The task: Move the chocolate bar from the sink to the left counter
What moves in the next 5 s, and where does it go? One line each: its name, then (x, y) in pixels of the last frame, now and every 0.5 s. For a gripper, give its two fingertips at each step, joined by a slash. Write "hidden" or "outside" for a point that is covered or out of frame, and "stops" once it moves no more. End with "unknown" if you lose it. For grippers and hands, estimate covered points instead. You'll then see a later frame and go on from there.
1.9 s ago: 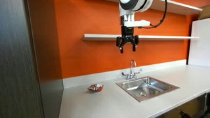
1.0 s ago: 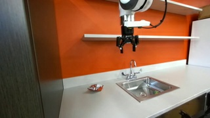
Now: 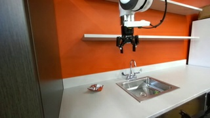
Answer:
gripper: (133, 51)/(123, 53) (133, 51)/(123, 53) (133, 52)/(122, 53) (132, 58)/(122, 59) (137, 65)/(127, 66) (144, 73)/(134, 74) (149, 80)/(138, 80) (151, 83)/(141, 83) (154, 85)/(144, 86) (157, 88)/(146, 88) (156, 88)/(146, 88)

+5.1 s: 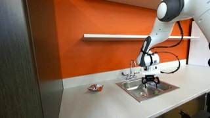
gripper: (156, 88)/(146, 88) (156, 88)/(146, 89) (158, 90)/(148, 90) (158, 91)/(148, 91) (159, 91)/(149, 92) (160, 92)/(150, 92) (160, 93)/(150, 93) (160, 93)/(151, 93) stops

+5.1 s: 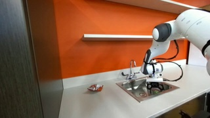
green chocolate bar: (157, 94) (157, 94) (157, 94) (157, 94) (157, 94) (157, 94) (157, 92) (156, 89) (155, 87) (154, 84) (152, 81)
gripper: (161, 94)/(152, 94) (162, 95)/(152, 94) (163, 95)/(153, 94) (163, 95)/(153, 94) (161, 96)/(155, 95) (160, 96)/(155, 95) (159, 95)/(155, 95) (159, 93)/(155, 92) (158, 88)/(154, 88) (156, 85)/(152, 85) (154, 82)/(150, 82)

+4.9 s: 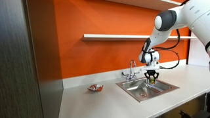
green chocolate bar: (152, 81) (149, 80) (147, 78) (140, 78) (133, 80) (127, 83) (123, 86) (121, 91) (121, 95) stops
gripper: (155, 82)/(151, 82) (152, 79)/(148, 80) (149, 78)/(145, 79) (141, 77)/(138, 78) (134, 79)/(131, 80) (127, 81)/(123, 83) (123, 84)/(121, 87) (122, 91)/(119, 93) (122, 94)/(120, 97) (123, 93)/(119, 98) (125, 87)/(120, 93)

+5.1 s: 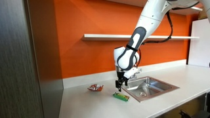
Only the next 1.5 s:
gripper: (125, 86)/(120, 91) (133, 83)/(126, 88) (143, 85)/(136, 88) (144, 85)/(136, 89)

